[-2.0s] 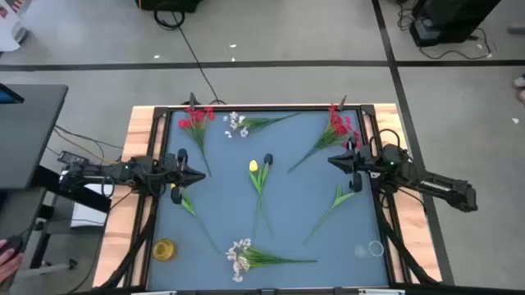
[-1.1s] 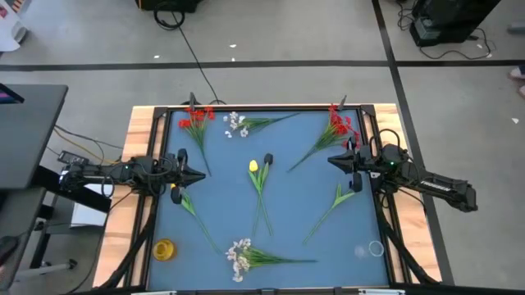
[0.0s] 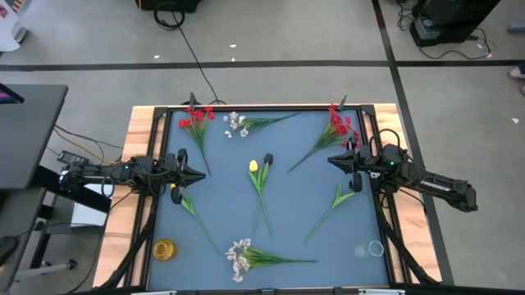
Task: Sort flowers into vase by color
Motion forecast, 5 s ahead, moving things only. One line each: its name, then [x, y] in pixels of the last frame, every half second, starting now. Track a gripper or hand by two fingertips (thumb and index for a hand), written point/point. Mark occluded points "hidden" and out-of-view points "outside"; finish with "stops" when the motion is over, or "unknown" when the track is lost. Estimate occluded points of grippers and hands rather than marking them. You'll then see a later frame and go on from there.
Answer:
robot's left gripper: [206, 176]/[205, 178] [206, 176]/[205, 178] [206, 176]/[205, 178] [206, 176]/[205, 178] [205, 172]/[205, 173] [192, 156]/[192, 158] [192, 148]/[192, 149] [210, 160]/[210, 160] [212, 166]/[213, 167] [213, 176]/[217, 180] [213, 171]/[217, 175]
robot's right gripper: [328, 161]/[328, 159] [328, 161]/[328, 159] [328, 161]/[328, 159] [329, 156]/[329, 155] [331, 151]/[331, 150] [337, 133]/[337, 133] [334, 137]/[334, 137] [324, 151]/[325, 152] [322, 160]/[323, 161] [328, 195]/[334, 196] [334, 204]/[346, 208]

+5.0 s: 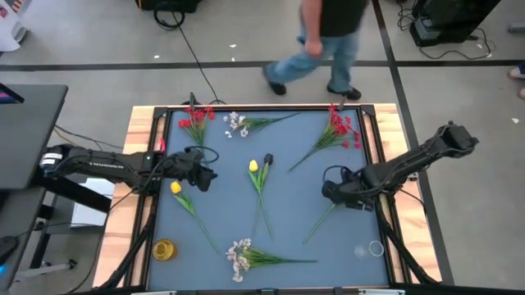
black tulip: [336, 204] [336, 204] [335, 203] [335, 202] [333, 183] [328, 156] [350, 167] [379, 187] [408, 206] [397, 214] [385, 222]
robot's left gripper: [213, 171]/[217, 175] [213, 169]/[217, 173] [216, 165]/[219, 169] [218, 157]/[222, 162] [225, 149]/[227, 155] [231, 141]/[232, 153] [240, 130]/[241, 144] stops
robot's right gripper: [334, 204]/[346, 208] [332, 200]/[343, 205] [336, 196]/[343, 199] [337, 192]/[337, 192] [330, 179]/[330, 179] [325, 160]/[325, 160] [332, 174]/[332, 173] [379, 196]/[379, 195] [408, 218]/[407, 218] [397, 228]/[396, 228] [385, 233]/[381, 231]

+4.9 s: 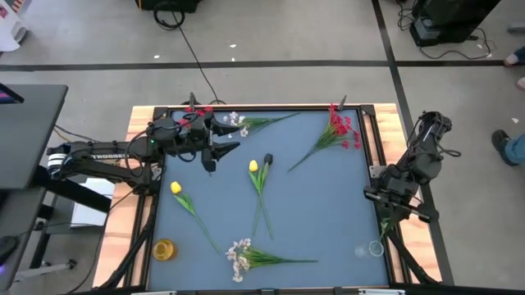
black tulip: [386, 221] [382, 227] [375, 233] [369, 235] stops
hand on the right: outside outside outside outside outside outside outside outside [290, 293]/[295, 280] [290, 278]/[293, 257] [291, 274]/[294, 252]
robot's right gripper: [387, 232]/[382, 230] [384, 237]/[379, 235] [389, 243]/[375, 237] [396, 223]/[381, 215] [347, 168]/[344, 158] [304, 152]/[306, 146] [276, 155]/[280, 152] [261, 150]/[265, 145] [261, 128]/[263, 121] [263, 118]/[264, 111] [266, 116]/[266, 108]

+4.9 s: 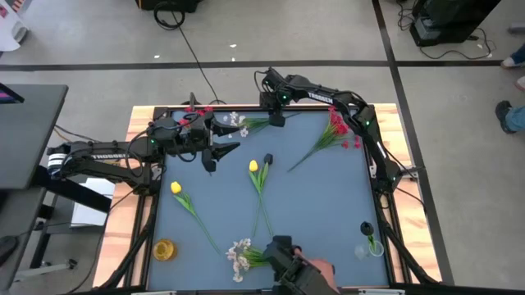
white flower bunch: [253, 123] [253, 123] [256, 126] [255, 128] [252, 119] [248, 102] [251, 86] [272, 89] [298, 105] [355, 139] [402, 169]
hand on the right: [292, 273]/[295, 251] [289, 276]/[290, 256] [297, 274]/[300, 260] [296, 274]/[300, 261] [300, 279]/[305, 265] [304, 283]/[309, 268] outside outside outside outside outside
robot's right gripper: [267, 115]/[267, 107] [265, 122]/[264, 115] [275, 131]/[273, 124] [273, 128]/[272, 126] [274, 124]/[274, 124] [261, 107]/[261, 106] [260, 105]/[260, 104] [277, 115]/[277, 115] [297, 136]/[297, 135] [339, 168]/[339, 168] [388, 197]/[387, 197]

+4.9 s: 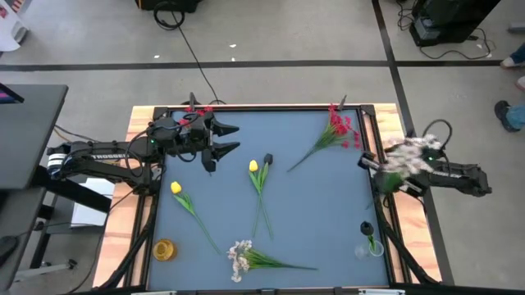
white flower bunch: [401, 166] [405, 185] [408, 204] [403, 221] [389, 235] stops
robot's right gripper: [384, 193]/[384, 192] [396, 214]/[396, 214] [397, 231]/[397, 231] [393, 243]/[392, 243] [395, 246]/[385, 245] [410, 229]/[399, 227] [416, 207]/[402, 203] [354, 177]/[348, 166] [301, 157]/[302, 151] [280, 165]/[282, 164] [286, 187]/[288, 187]

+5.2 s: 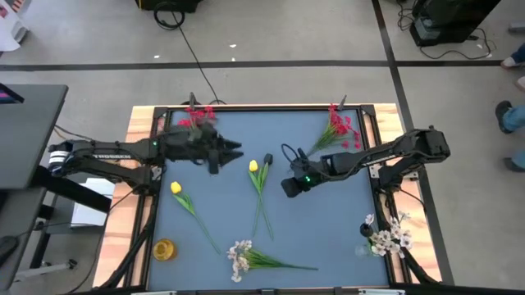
black tulip: [262, 184] [262, 184] [262, 184] [262, 184] [263, 183] [265, 183] [265, 183] [262, 178] [272, 168] [290, 154] [299, 143]
yellow tulip: [259, 189] [259, 189] [259, 189] [259, 189] [258, 188] [259, 188] [259, 188] [256, 185] [252, 185] [247, 189] [244, 192]
robot's left gripper: [241, 148]/[244, 156] [247, 162]/[255, 166] [259, 157]/[267, 161] [264, 164]/[272, 168] [262, 163]/[267, 166] [266, 149]/[270, 152] [263, 172]/[271, 178] [263, 176]/[267, 179] [273, 172]/[274, 172] [296, 150]/[296, 151] [304, 146]/[304, 147]
robot's right gripper: [286, 190]/[287, 189] [291, 194]/[292, 194] [309, 197]/[309, 196] [319, 182]/[319, 181] [319, 176]/[319, 176] [318, 177]/[319, 176] [318, 177]/[319, 176] [318, 179]/[319, 178] [311, 183]/[312, 182] [296, 171]/[298, 166] [296, 159]/[297, 155]

